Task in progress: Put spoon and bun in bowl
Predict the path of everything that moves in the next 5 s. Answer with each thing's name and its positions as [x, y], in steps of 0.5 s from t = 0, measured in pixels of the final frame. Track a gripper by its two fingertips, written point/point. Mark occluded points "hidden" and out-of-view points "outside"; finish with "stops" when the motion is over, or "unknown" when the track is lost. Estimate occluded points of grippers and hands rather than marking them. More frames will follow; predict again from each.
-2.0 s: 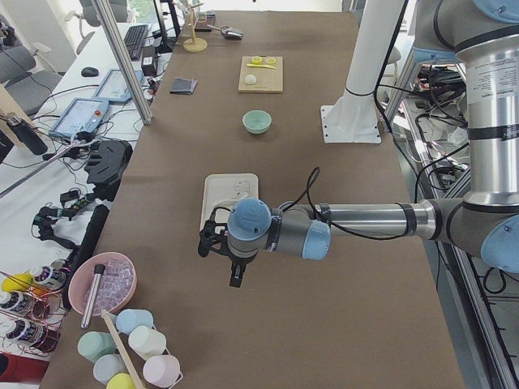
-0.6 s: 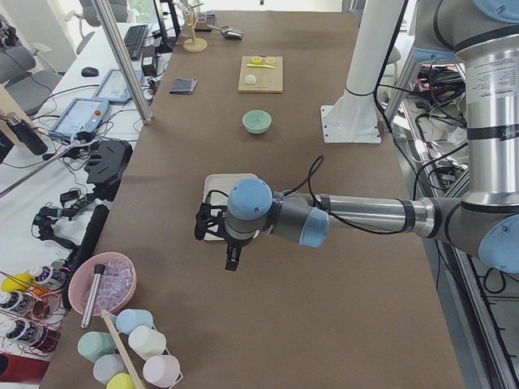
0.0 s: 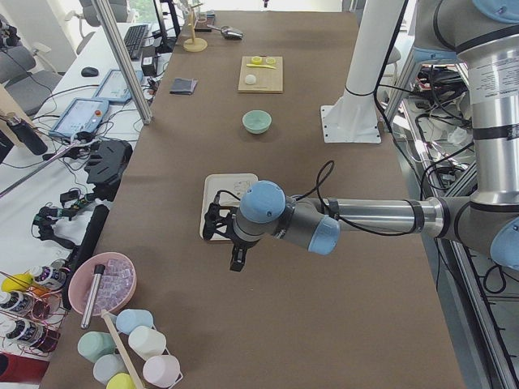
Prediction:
white spoon: [231, 200] hidden hidden hidden hidden [231, 200] [231, 200] [231, 200] [231, 177] [233, 145] [244, 125]
robot's left gripper: [234, 262]/[240, 233] [234, 260]/[241, 231] [232, 247]/[236, 221] [220, 212]/[223, 190] [220, 196]/[221, 178] [227, 202]/[227, 187] [224, 206]/[225, 193] [224, 203]/[224, 198] [222, 185]/[222, 182] [226, 141]/[226, 138] [239, 118]/[239, 115]
robot's right gripper: [265, 6]/outside [268, 7]/[266, 1] [267, 7]/[265, 1] [263, 12]/[262, 7] [257, 23]/[256, 18] [254, 35]/[254, 29] [254, 38]/[253, 32] [254, 38]/[254, 32] [254, 38]/[253, 33] [251, 45]/[251, 39] [253, 61]/[253, 54]

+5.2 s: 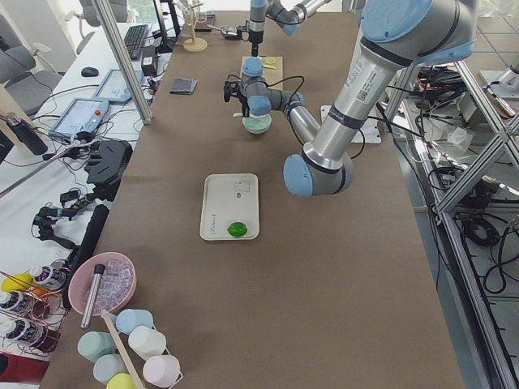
robot's left gripper: [244, 116]/[244, 114] [245, 117]/[245, 114] [244, 120]/[245, 107] [244, 119]/[245, 103] [242, 116]/[243, 100] [233, 126]/[237, 108] [228, 148]/[233, 130] [226, 156]/[232, 138] [227, 158]/[233, 140] [227, 168]/[233, 150] [219, 185]/[227, 165]
robot's right gripper: [253, 66]/[254, 59] [252, 73]/[252, 65] [250, 76]/[250, 69] [251, 78]/[251, 75] [251, 77]/[251, 76] [247, 79]/[247, 79] [252, 94]/[252, 93] [256, 107]/[256, 107] [255, 110]/[257, 106] [254, 89]/[257, 81] [250, 47]/[251, 39]

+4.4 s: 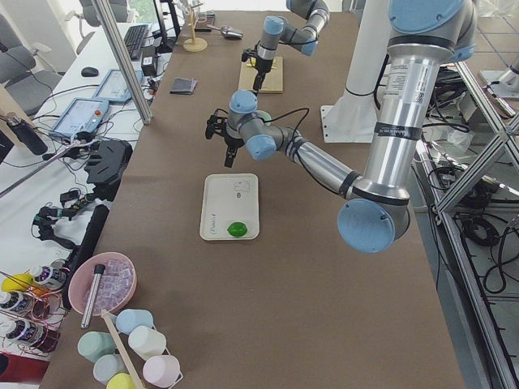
white bun: [255, 92] [256, 101] [257, 110] [258, 119] stops
robot's left gripper: [228, 166]/[233, 148] [221, 181]/[228, 162] [215, 209]/[225, 186] [222, 233]/[230, 207] [238, 254]/[243, 226] [243, 270]/[247, 241] [242, 265]/[246, 236] [242, 266]/[246, 237] stops
robot's right gripper: [254, 97]/[258, 89] [251, 56]/[252, 48] [253, 21]/[251, 13] [257, 4]/outside stops

